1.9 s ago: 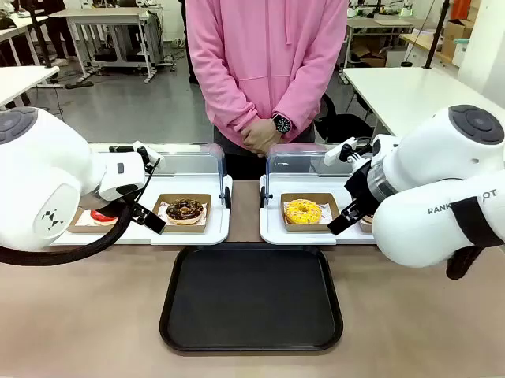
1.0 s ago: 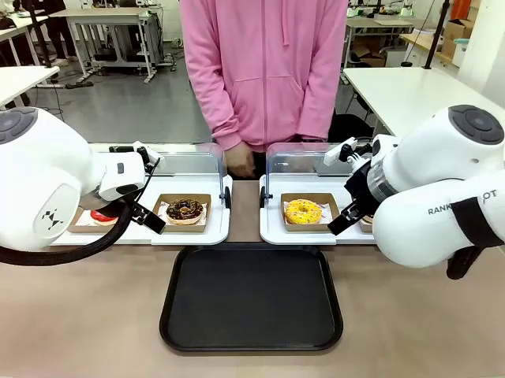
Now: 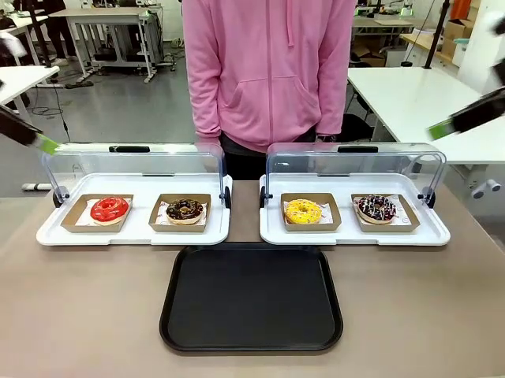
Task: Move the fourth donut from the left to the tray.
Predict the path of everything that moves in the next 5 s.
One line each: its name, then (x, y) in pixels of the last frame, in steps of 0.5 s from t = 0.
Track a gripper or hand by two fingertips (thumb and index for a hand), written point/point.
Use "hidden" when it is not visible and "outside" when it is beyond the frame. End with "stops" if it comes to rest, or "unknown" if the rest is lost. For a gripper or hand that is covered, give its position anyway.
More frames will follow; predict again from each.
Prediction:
hand on the left: (220, 164)/(215, 175) (212, 164)/(207, 175) (204, 164)/(199, 175) (214, 163)/(209, 174) (227, 161)/(222, 173) (222, 163)/(217, 174) stops
hand on the right: (315, 161)/(318, 173) (304, 158)/(307, 171) (292, 155)/(296, 168) (299, 159)/(302, 170) (319, 163)/(323, 174) (314, 163)/(318, 174) stops

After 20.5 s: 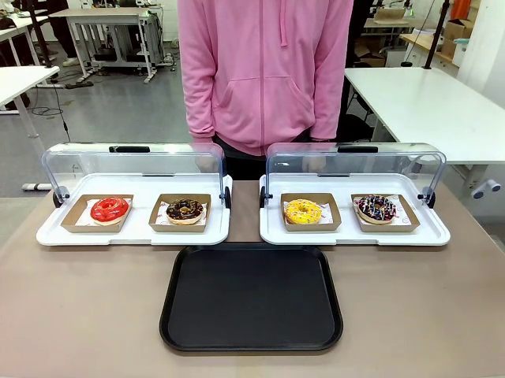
hand on the right: (305, 163)/(309, 174) (305, 163)/(309, 174) (305, 163)/(309, 174) (306, 163)/(310, 174) (306, 163)/(310, 174) (307, 163)/(311, 174) (307, 163)/(311, 174) (306, 163)/(310, 174) (306, 163)/(310, 174) (336, 147)/(339, 162) (373, 127)/(375, 147)

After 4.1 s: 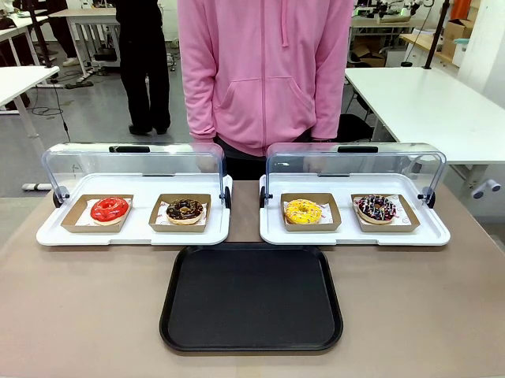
right gripper: outside outside outside outside outside outside outside outside (496, 139)/(477, 120) (442, 167)/(425, 144) (445, 165)/(428, 142)
hand on the left: (217, 164)/(211, 175) (218, 164)/(212, 175) (218, 164)/(213, 175) (217, 164)/(211, 175) (211, 164)/(205, 175) (200, 164)/(195, 175) (190, 164)/(185, 175) (208, 164)/(204, 175) (218, 164)/(212, 175) stops
hand on the right: (306, 163)/(310, 174) (343, 143)/(346, 159) (380, 123)/(382, 144) (394, 121)/(398, 145) (392, 128)/(400, 151) (390, 129)/(400, 152) (388, 130)/(399, 152) (388, 128)/(399, 151) (393, 129)/(400, 151) stops

